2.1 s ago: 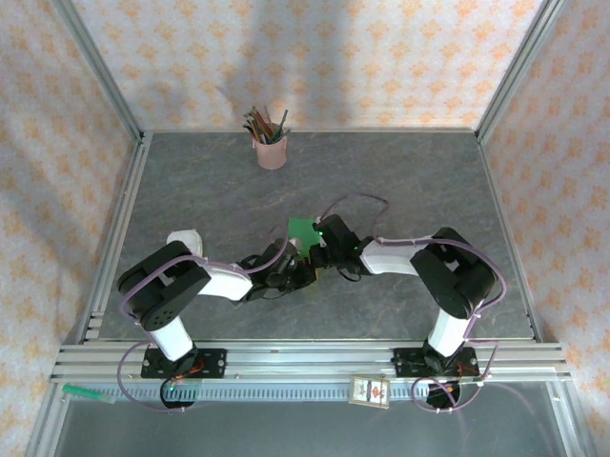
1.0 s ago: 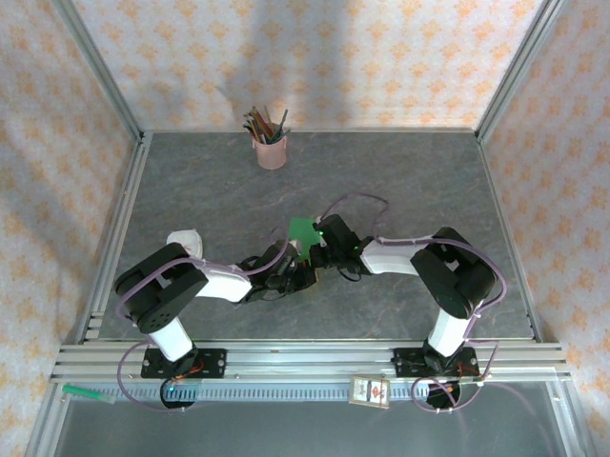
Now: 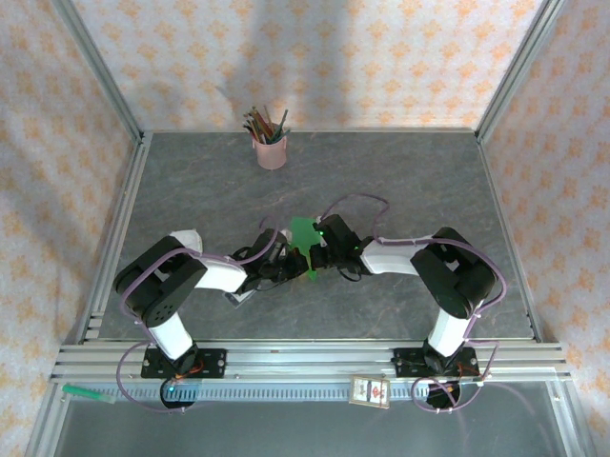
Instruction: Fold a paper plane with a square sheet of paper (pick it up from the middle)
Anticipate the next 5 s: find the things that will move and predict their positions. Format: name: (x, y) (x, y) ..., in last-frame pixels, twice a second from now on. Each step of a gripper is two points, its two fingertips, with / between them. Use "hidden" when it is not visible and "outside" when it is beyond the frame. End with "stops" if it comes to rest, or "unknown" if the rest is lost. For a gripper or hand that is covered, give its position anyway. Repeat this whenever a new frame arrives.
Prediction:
robot's left gripper: (307, 265)/(308, 265) (308, 265)/(310, 264) (311, 271)/(313, 271) (314, 276)/(316, 276) (314, 272)/(315, 271) (311, 269)/(313, 268) (306, 252)/(308, 252) (304, 259)/(306, 258) stops

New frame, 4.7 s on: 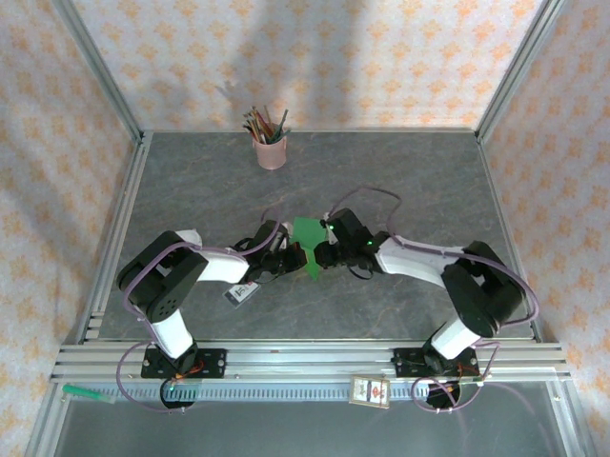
robot's left gripper: (305, 259)/(305, 259) (305, 259)/(306, 259) (305, 259)/(306, 259) (305, 259)/(306, 259) (305, 259)/(306, 258) (305, 258)/(305, 258) (305, 258)/(305, 257) (305, 257)/(306, 257) (304, 257)/(305, 257) (299, 253)/(299, 253) (290, 242)/(291, 241)
robot's right gripper: (318, 255)/(323, 254) (309, 267)/(309, 266) (308, 273)/(308, 273) (311, 276)/(311, 276) (315, 282)/(315, 282) (307, 271)/(307, 271) (309, 273)/(309, 273) stops

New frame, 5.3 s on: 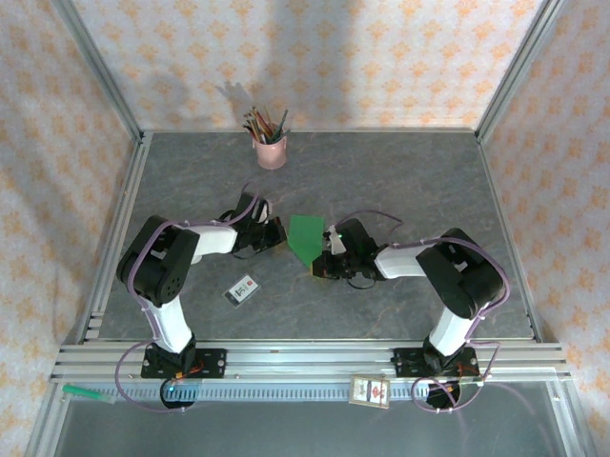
green paper sheet: (307, 242) (315, 248) (315, 248) (315, 249) (315, 249) (315, 249) (316, 250) (316, 250) (316, 250) (311, 248) (305, 247)
robot's left gripper: (283, 236)/(284, 236) (271, 226)/(278, 223) (263, 226)/(278, 220) (266, 233)/(279, 227) (279, 248)/(293, 243) (287, 255)/(299, 249) (295, 251)/(306, 246) (300, 252)/(307, 248) (303, 252)/(305, 251) (301, 250)/(302, 249) (293, 247)/(294, 247)
robot's right gripper: (314, 272)/(314, 272) (322, 272)/(324, 272) (318, 244)/(331, 244) (319, 250)/(326, 250) (322, 244)/(333, 243) (320, 257)/(324, 257) (325, 259)/(327, 259) (325, 259)/(327, 258) (324, 258)/(328, 258) (318, 249)/(331, 246) (301, 258)/(315, 252)

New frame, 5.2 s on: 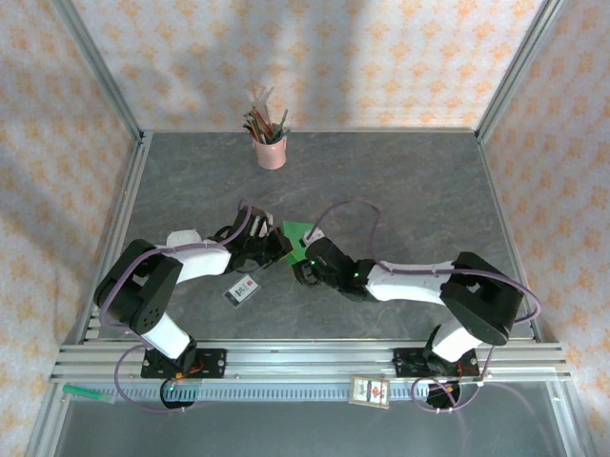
green paper sheet: (302, 247) (301, 248) (299, 250) (300, 249) (301, 249) (302, 252) (303, 255) (301, 257) stops
robot's left gripper: (292, 249)/(292, 248) (292, 248)/(293, 248) (293, 250)/(293, 250) (293, 250)/(294, 249) (289, 248)/(295, 244) (284, 247)/(285, 246) (293, 251)/(293, 251) (294, 254)/(294, 254) (292, 263)/(292, 262) stops
robot's right gripper: (298, 265)/(311, 258) (298, 268)/(311, 262) (301, 264)/(309, 260) (304, 262)/(307, 260) (308, 262)/(308, 262) (313, 265)/(313, 265) (309, 265)/(309, 265) (309, 266)/(309, 266) (307, 269)/(307, 269) stops

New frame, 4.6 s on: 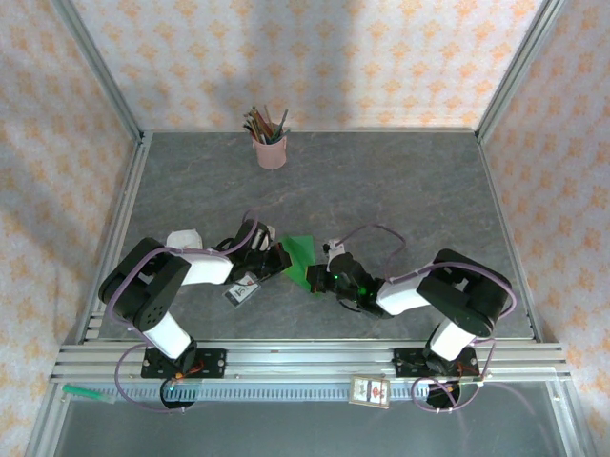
robot's left gripper: (291, 263)/(291, 263) (291, 263)/(291, 263) (290, 263)/(291, 263) (289, 263)/(289, 263) (288, 263)/(288, 263) (286, 261)/(287, 260) (290, 261)/(290, 261) (291, 262)/(292, 262) (298, 258)/(298, 258) (302, 259)/(303, 258) (305, 259)/(305, 259)

